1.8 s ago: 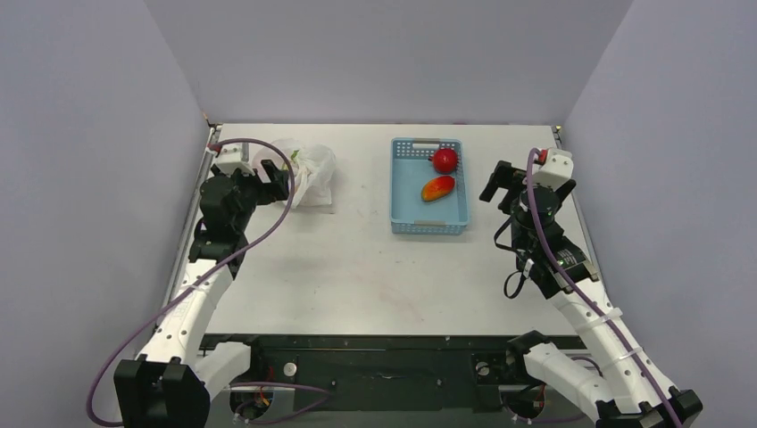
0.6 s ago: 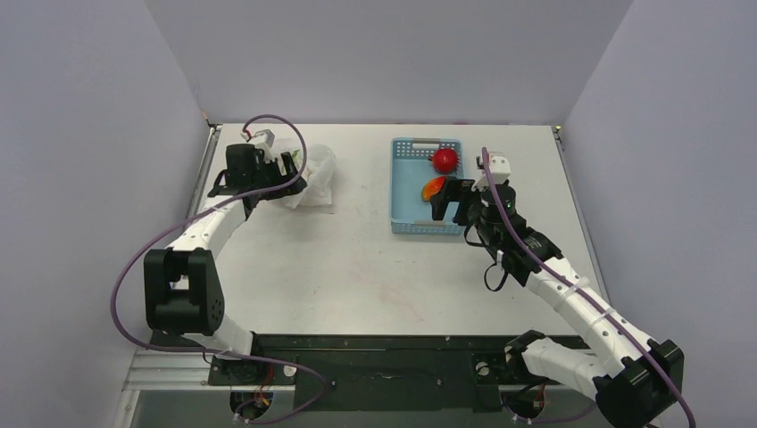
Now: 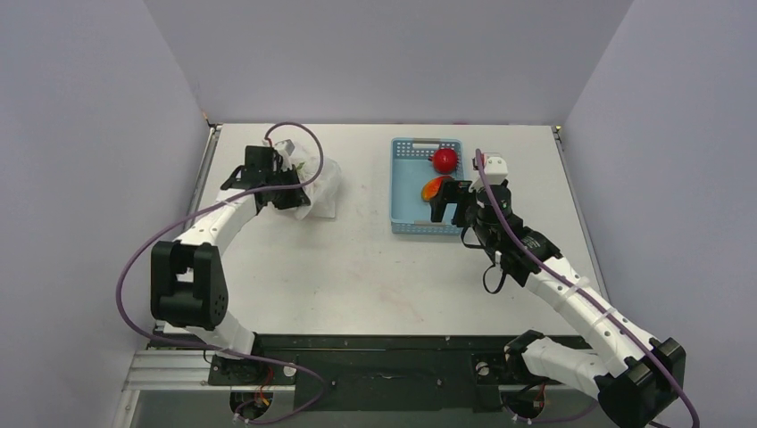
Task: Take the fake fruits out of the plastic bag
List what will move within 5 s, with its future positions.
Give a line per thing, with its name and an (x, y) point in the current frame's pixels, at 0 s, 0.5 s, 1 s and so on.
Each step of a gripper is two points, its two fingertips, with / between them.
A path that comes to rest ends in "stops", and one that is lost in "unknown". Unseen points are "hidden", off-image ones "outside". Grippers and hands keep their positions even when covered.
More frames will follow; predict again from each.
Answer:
white plastic bag with lemon print: (305, 181) (347, 255) (352, 264) (351, 269) (349, 271) (353, 275) (354, 273) (351, 265) stops
robot's left gripper: (308, 202)/(310, 201) (347, 285)/(349, 285) (358, 286)/(373, 287) (317, 225)/(338, 226) (332, 225)/(355, 234) (352, 240)/(365, 250) (354, 242)/(356, 243) (344, 231)/(345, 232) stops
robot's right gripper: (430, 200)/(469, 199) (412, 212)/(449, 205) (390, 239)/(425, 225) (392, 251)/(425, 240) (382, 251)/(412, 246) (374, 256)/(398, 254) (379, 267)/(406, 263) (369, 254)/(400, 248) (365, 247)/(394, 241) (360, 248)/(386, 244) (376, 240)/(380, 239)

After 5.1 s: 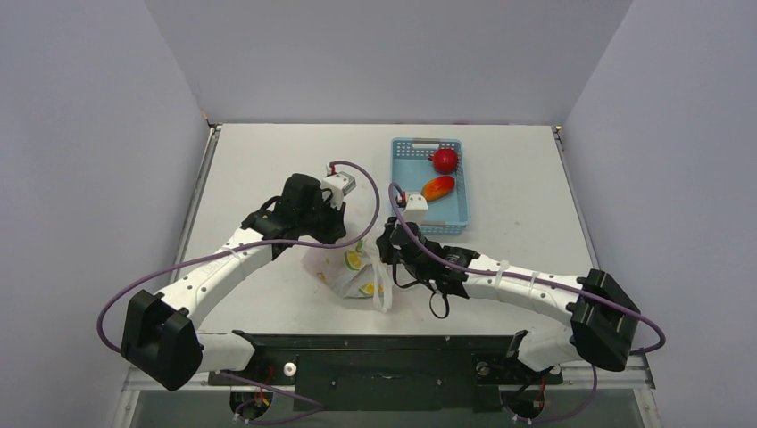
white plastic bag with lemon print: (349, 267) (354, 251) (355, 252) (355, 254) (353, 259) (351, 258) (351, 252) (351, 250) (350, 247) (351, 247) (360, 244)
robot's left gripper: (344, 231)/(345, 232) (318, 214)/(320, 215) (319, 205)/(340, 218) (343, 225)/(360, 238) (341, 225)/(352, 233) (345, 229)/(348, 230) (326, 213)/(328, 214) (327, 212)/(329, 213) (328, 213)/(330, 214) (329, 214)/(331, 215) (327, 208)/(329, 209)
robot's right gripper: (378, 241)/(381, 240) (403, 237)/(405, 237) (399, 246)/(401, 246) (391, 253)/(393, 253) (381, 262)/(384, 262) (376, 261)/(378, 261) (409, 252)/(412, 252) (405, 251)/(425, 246) (366, 244)/(389, 230) (370, 237)/(379, 233) (403, 224)/(406, 224)

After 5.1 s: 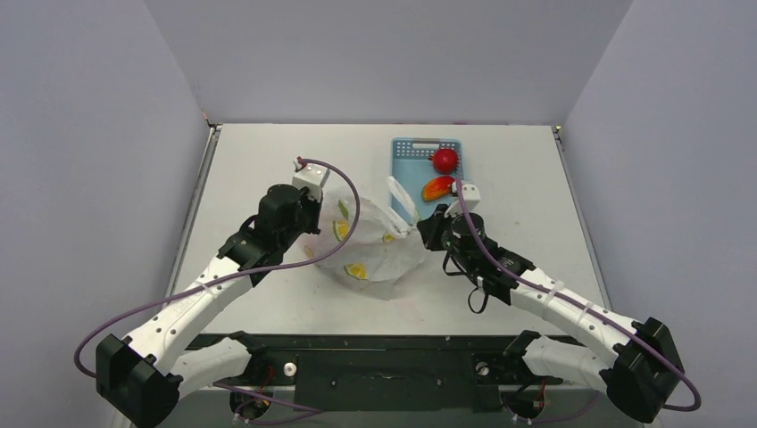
robot's left gripper: (318, 204)/(320, 205) (316, 204)/(320, 206) (352, 222)/(368, 236) (378, 238)/(398, 243) (388, 239)/(393, 236) (361, 215)/(362, 214) (273, 216)/(274, 214) (274, 225)/(298, 219) (297, 214)/(322, 234) (339, 193)/(358, 222) (340, 184)/(342, 185)
robot's right gripper: (418, 224)/(421, 224) (421, 237)/(423, 237) (407, 236)/(409, 236) (404, 242)/(406, 241) (405, 243)/(407, 242) (407, 244)/(409, 244) (402, 237)/(405, 236) (399, 228)/(401, 228) (396, 229)/(399, 228) (392, 225)/(395, 225) (391, 226)/(394, 226)

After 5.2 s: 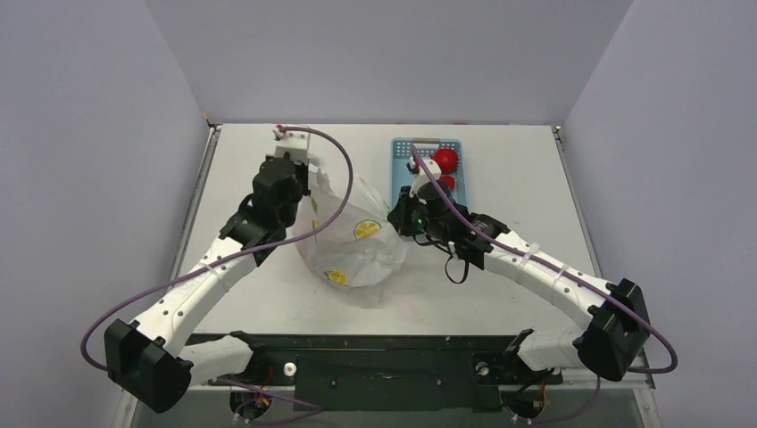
white plastic bag with lemon print: (350, 236) (296, 212) (262, 209) (266, 219) (267, 223) (273, 223) (306, 222) (340, 221) (336, 217) (334, 229) (335, 238)
robot's left gripper: (293, 162)/(295, 162) (191, 166)/(194, 164) (249, 222)/(250, 220) (266, 249)/(268, 247) (268, 260)/(270, 258) (269, 263)/(271, 262) (286, 242)/(287, 241) (266, 164)/(266, 162) (244, 160)/(245, 158) (231, 246)/(242, 237) (203, 236)/(239, 216)
robot's right gripper: (389, 216)/(392, 216) (387, 163)/(390, 163) (389, 244)/(392, 242) (351, 234)/(377, 224) (299, 205)/(331, 191) (315, 182)/(318, 181) (420, 211)/(423, 212) (414, 171)/(417, 171) (392, 146)/(395, 146) (395, 246)/(397, 245) (392, 249)/(394, 249)

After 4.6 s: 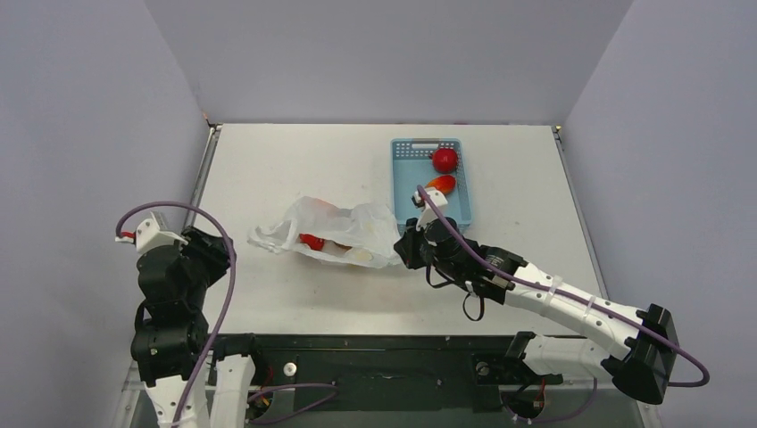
white plastic bag with lemon print: (334, 234) (335, 239) (336, 243) (336, 244) (335, 245) (332, 248) (328, 251) (322, 251) (316, 251) (312, 251) (310, 252)
small red fake fruit: (311, 241) hidden hidden hidden hidden hidden hidden hidden hidden (304, 257) (303, 258)
round yellow-brown fake fruit: (343, 244) hidden hidden hidden hidden hidden hidden hidden (335, 252) stops
robot's left gripper: (213, 250)/(228, 238) (226, 205)/(261, 197) (297, 219)/(334, 235) (287, 232)/(319, 242) (292, 246)/(296, 247) (272, 227)/(275, 226) (262, 231)/(264, 230) (260, 223)/(262, 222) (261, 225)/(263, 224) stops
robot's right gripper: (394, 246)/(397, 246) (389, 252)/(392, 251) (389, 255)/(392, 254) (389, 257)/(392, 256) (388, 258)/(391, 257) (386, 264)/(389, 263) (389, 292)/(398, 286) (376, 269)/(406, 247) (351, 259)/(375, 235) (350, 234)/(376, 210) (340, 257)/(361, 231)

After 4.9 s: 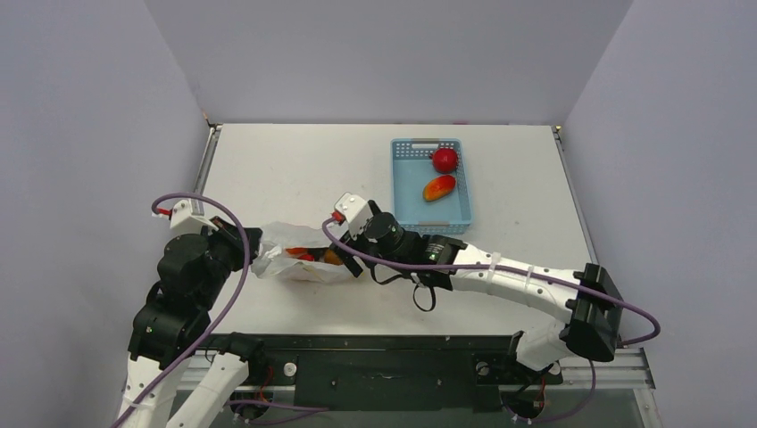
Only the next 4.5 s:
white plastic bag with lemon print: (310, 252) (308, 255) (328, 251) (337, 247) (340, 243) (342, 242) (342, 252) (347, 259) (352, 261) (363, 262)
small red fake fruit: (304, 258) (298, 264) hidden (331, 272) (335, 269) (331, 269) (327, 272) stops
orange fake fruit: (298, 249) (297, 248) hidden hidden hidden (322, 239) (320, 246) hidden hidden hidden
round yellow-brown fake fruit: (334, 257) (331, 260) (331, 272) (343, 266) (345, 263) (344, 262) (348, 263) (351, 263) (352, 262) hidden
dark fake grapes: (318, 252) (316, 251) hidden (342, 252) (344, 249) (346, 245) (347, 245) (348, 249) hidden hidden
robot's left gripper: (257, 229)/(259, 228) (249, 233)/(254, 230) (207, 256)/(232, 239) (265, 245)/(295, 240) (309, 232)/(332, 238) (316, 242)/(318, 242) (305, 251)/(307, 251) (305, 258)/(307, 258) (313, 264)/(315, 264) (316, 266)/(318, 266)
robot's right gripper: (342, 254)/(363, 229) (336, 232)/(338, 230) (332, 193)/(335, 192) (331, 194)/(334, 193) (333, 189)/(335, 188) (331, 197)/(339, 194) (361, 231)/(395, 215) (401, 262)/(434, 248) (382, 252)/(397, 242) (350, 284)/(352, 282)

